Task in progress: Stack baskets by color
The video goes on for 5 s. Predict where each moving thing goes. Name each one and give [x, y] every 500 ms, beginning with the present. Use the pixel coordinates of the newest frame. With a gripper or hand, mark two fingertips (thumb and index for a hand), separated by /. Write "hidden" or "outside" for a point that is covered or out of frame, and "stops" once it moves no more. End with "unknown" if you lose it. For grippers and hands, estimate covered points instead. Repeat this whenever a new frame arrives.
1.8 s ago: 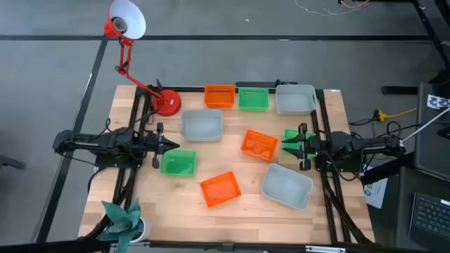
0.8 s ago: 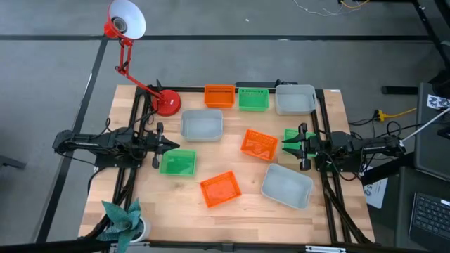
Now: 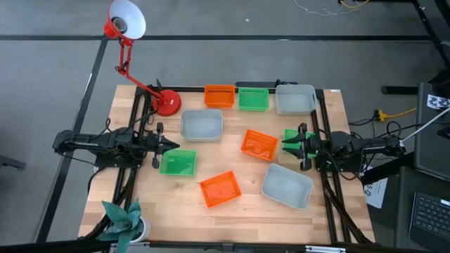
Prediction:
robot's left gripper: [180, 146]/[180, 146] [179, 144]/[179, 144] [175, 132]/[175, 132] [176, 141]/[176, 141] [178, 142]/[178, 142] [178, 141]/[178, 141] [177, 129]/[177, 129] stops
robot's right gripper: [283, 148]/[282, 142] [287, 161]/[284, 156] [288, 164]/[285, 158] [282, 163]/[280, 158] [284, 145]/[283, 138] [308, 127]/[310, 122] [305, 148]/[308, 143] [298, 142]/[301, 137] [299, 149]/[300, 144] [303, 153]/[305, 148] [295, 151]/[297, 146]

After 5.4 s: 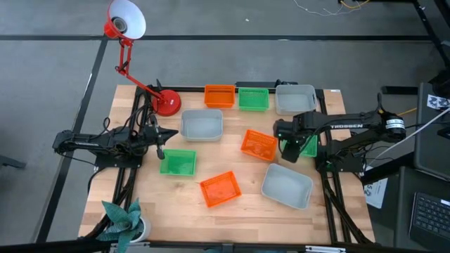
green basket: [300, 143] [300, 143] [300, 143] [300, 143] [301, 143] [294, 129] [257, 91] [257, 93] [256, 95] [255, 96] [254, 98]
robot's right gripper: [290, 149]/[292, 144] [287, 151]/[289, 146] [293, 155]/[294, 150] [292, 156]/[294, 151] [291, 153]/[291, 152] [289, 136]/[289, 136] [248, 97]/[248, 97] [249, 96]/[249, 96] [251, 103]/[251, 103] stops

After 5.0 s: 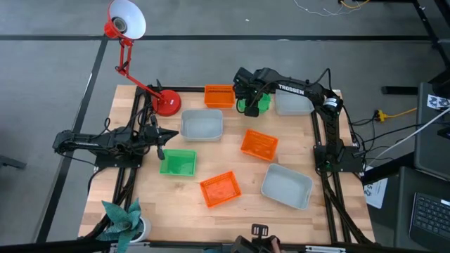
orange basket: [259, 145] [259, 145] [259, 145] [259, 145] [259, 145] [259, 145] [259, 145] [259, 145] [251, 136] [233, 109] [209, 62]
robot's right gripper: [249, 105]/[250, 100] [251, 102]/[252, 97] [250, 105]/[251, 100] [250, 106]/[251, 101] [260, 133]/[261, 128] [272, 148]/[273, 143] [260, 140]/[261, 135] [262, 136]/[263, 131] [261, 137]/[262, 135] [238, 80]/[238, 79] [216, 51]/[216, 51]

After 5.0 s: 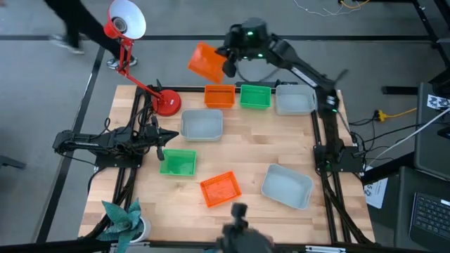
orange basket: [209, 62] [221, 82] [222, 86] [223, 91] [223, 93] [222, 94] [221, 98] [221, 98] stops
hand on the right: outside outside outside outside outside [229, 228]/[235, 214] [233, 238]/[238, 226] outside outside outside outside
robot's right gripper: [216, 51]/[216, 51] [224, 72]/[224, 72] [227, 79]/[227, 78] [224, 83]/[224, 80] [226, 75]/[227, 72] [219, 78]/[219, 76] [223, 85]/[223, 83] [231, 111]/[231, 110] [224, 110]/[224, 109] [216, 108]/[216, 106] [214, 108]/[214, 106]

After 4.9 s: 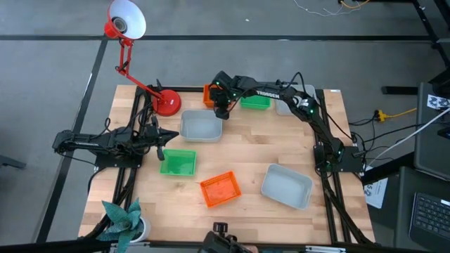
orange basket: [220, 189] [220, 189] [220, 189] [220, 189] [220, 189] [220, 189] [220, 189] [220, 189] [216, 167] [219, 143] [219, 138]
gray basket: [201, 126] [201, 126] [201, 126] [201, 126] [211, 127] [261, 131] [291, 134] stops
robot's left gripper: [179, 133]/[179, 133] [179, 133]/[179, 133] [177, 129]/[177, 129] [168, 125]/[168, 125] [195, 129]/[195, 129] [198, 134]/[198, 134] [204, 165]/[204, 165] [216, 192]/[216, 192] [223, 157]/[223, 157] [220, 134]/[220, 134] [226, 152]/[226, 152]
robot's right gripper: [215, 106]/[216, 105] [218, 104]/[219, 102] [255, 113]/[256, 111] [281, 126]/[282, 124] [285, 131]/[286, 129] stops

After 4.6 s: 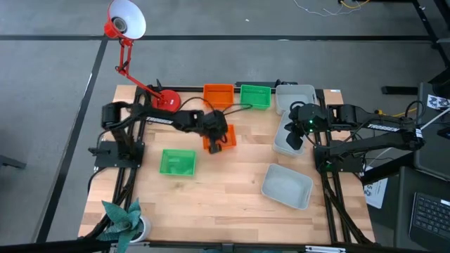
orange basket: [219, 138] [219, 138] [219, 138] [219, 138] [222, 110] [220, 84] [217, 83] [217, 87] [218, 90] [218, 93] [218, 94]
hand on the left: outside outside outside outside outside [184, 246]/[179, 235] [187, 245]/[181, 235] [189, 243]/[184, 233] [190, 243]/[186, 231] [191, 242]/[188, 230] [195, 248]/[191, 239]
robot's left gripper: [223, 137]/[223, 137] [226, 153]/[225, 154] [223, 145]/[223, 150] [220, 147]/[220, 152] [223, 129]/[223, 129] [217, 88]/[217, 88] [218, 97]/[218, 97] [217, 100]/[217, 100] [219, 101]/[219, 101] stops

